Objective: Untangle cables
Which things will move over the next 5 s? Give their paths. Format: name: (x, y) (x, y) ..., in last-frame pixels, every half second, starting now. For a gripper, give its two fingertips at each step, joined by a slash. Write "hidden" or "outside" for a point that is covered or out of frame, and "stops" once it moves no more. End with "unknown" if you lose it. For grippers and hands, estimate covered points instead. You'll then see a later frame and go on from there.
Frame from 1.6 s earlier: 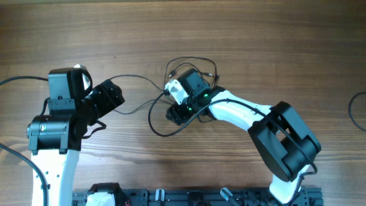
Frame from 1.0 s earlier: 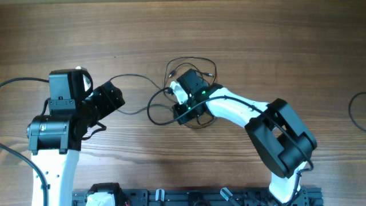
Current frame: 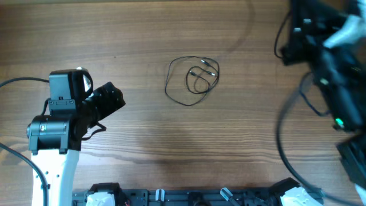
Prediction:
longer black cable: (240, 37) (237, 37) (230, 43) (211, 66) (201, 66) (195, 69) (193, 72) (192, 72) (192, 73) (192, 74) (201, 73)
shorter black cable: (194, 79) (196, 81) (197, 82) (196, 82) (196, 82) (196, 82) (196, 82) (196, 82) (195, 83) (194, 83) (208, 90)
robot's left gripper: (98, 107)/(121, 93) (100, 106)/(123, 94) (108, 106)/(131, 97) stops
robot's right gripper: outside outside (253, 68)/(253, 68) (219, 73)/(220, 73) (201, 71)/(201, 71) (192, 69)/(198, 69) (189, 77)/(199, 77) (181, 74)/(190, 75) (184, 78)/(184, 78) (188, 87)/(188, 87) (213, 44)/(213, 44)

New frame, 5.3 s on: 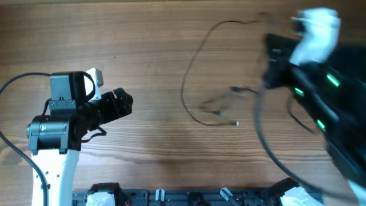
longer black cable: (216, 72) (234, 98) (202, 80) (209, 81) (226, 79) (240, 78) (246, 79) (244, 80) (241, 81) (237, 78) (232, 77)
shorter black cable: (230, 101) (266, 104) (209, 97) (193, 95) (195, 96) (198, 97) (199, 97) (199, 97) (199, 97) (193, 85) (167, 58)
robot's left gripper: (107, 108)/(131, 99) (107, 108)/(131, 99) (107, 111)/(132, 102) (107, 111)/(132, 102) (109, 111)/(133, 103) (138, 90)/(158, 95) (180, 83)/(197, 92) (173, 71)/(189, 78) (174, 80)/(190, 87) (181, 85)/(181, 85) (137, 43)/(137, 43)
robot's right gripper: (274, 36)/(274, 36) (266, 21)/(266, 21) (197, 71)/(197, 71) (244, 54)/(244, 54) (322, 20)/(322, 20) (303, 33)/(303, 33) (293, 45)/(294, 45) (292, 51)/(292, 51) (285, 51)/(285, 51) (280, 50)/(281, 50) (280, 51)/(280, 51)

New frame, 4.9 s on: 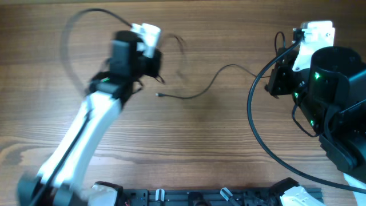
longer black cable: (234, 76) (222, 81) (213, 86) (212, 90) (211, 94) (210, 94) (210, 94) (210, 94) (209, 94) (229, 82) (264, 70)
shorter black cable: (172, 57) (150, 61) (132, 66) (132, 70) (132, 75) (132, 76) stops
robot's left gripper: (154, 48)/(154, 48) (106, 53)/(106, 53) (113, 59)/(114, 59) (115, 64)/(115, 64) (115, 67)/(115, 67) stops
robot's right gripper: (280, 51)/(280, 50) (290, 47)/(291, 47) (226, 61)/(227, 60) (199, 79)/(199, 79) (207, 80)/(218, 81) (203, 71)/(223, 78) (204, 70)/(218, 90) (207, 66)/(215, 81) (212, 76)/(214, 78) (223, 81)/(223, 81) (293, 38)/(294, 38)

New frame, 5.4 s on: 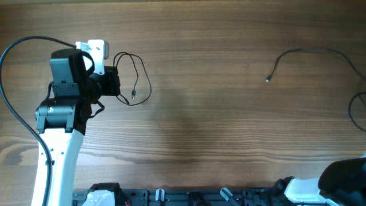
longer black cable: (323, 66) (327, 78) (320, 93) (320, 93) (320, 93) (320, 93) (321, 94) (321, 94) (325, 96) (331, 99) (343, 104)
robot's right gripper: outside outside (331, 59)/(344, 83) (308, 38)/(325, 57) (314, 45)/(317, 71) (319, 58)/(319, 58) (331, 58)/(334, 68) (328, 55)/(331, 66) (319, 63)/(319, 63) outside outside

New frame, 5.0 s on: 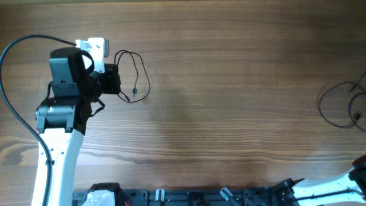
longer black cable: (343, 104) (340, 105) (341, 100) (341, 100) (341, 100) (341, 100) (345, 103) (352, 108) (355, 110) stops
shorter black cable: (132, 76) (132, 76) (130, 81) (126, 89) stops
robot's left gripper: (117, 67)/(117, 67) (117, 67)/(117, 67) (116, 67)/(117, 67) (116, 68)/(118, 68) (117, 68)/(117, 68) (119, 69)/(119, 69) (119, 69)/(119, 69) (119, 69)/(119, 69) (109, 69)/(130, 70) (105, 67)/(131, 68) (75, 72)/(104, 62)
robot's right gripper: outside outside outside/(365, 106) (326, 88)/(326, 88) (317, 99)/(317, 99) (315, 98)/(315, 98) (329, 107)/(329, 108) (356, 119)/(356, 120) (336, 93)/(341, 118) (287, 90)/(300, 108) (193, 107)/(211, 102)

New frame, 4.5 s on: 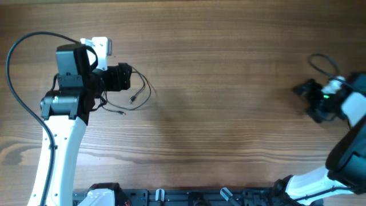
shorter black cable: (126, 90) (126, 90) (126, 90) (126, 90) (126, 90) (126, 90) (126, 90) (127, 87) (174, 59) (282, 50) (349, 89)
robot's left gripper: (105, 67)/(131, 68) (75, 72)/(104, 62) (59, 84)/(80, 67) (74, 83)/(94, 68) (77, 83)/(97, 69) (74, 82)/(95, 68) (74, 85)/(96, 70) (74, 85)/(96, 70) (74, 86)/(97, 71) (76, 88)/(98, 73) (79, 92)/(100, 77)
robot's right gripper: (287, 90)/(300, 108) (193, 107)/(211, 102) (156, 117)/(172, 107) (140, 110)/(154, 106) (123, 109)/(135, 107) (133, 110)/(133, 110) (133, 110)/(133, 110) (129, 108)/(129, 108) (175, 50)/(175, 50) (345, 19)/(345, 19) outside

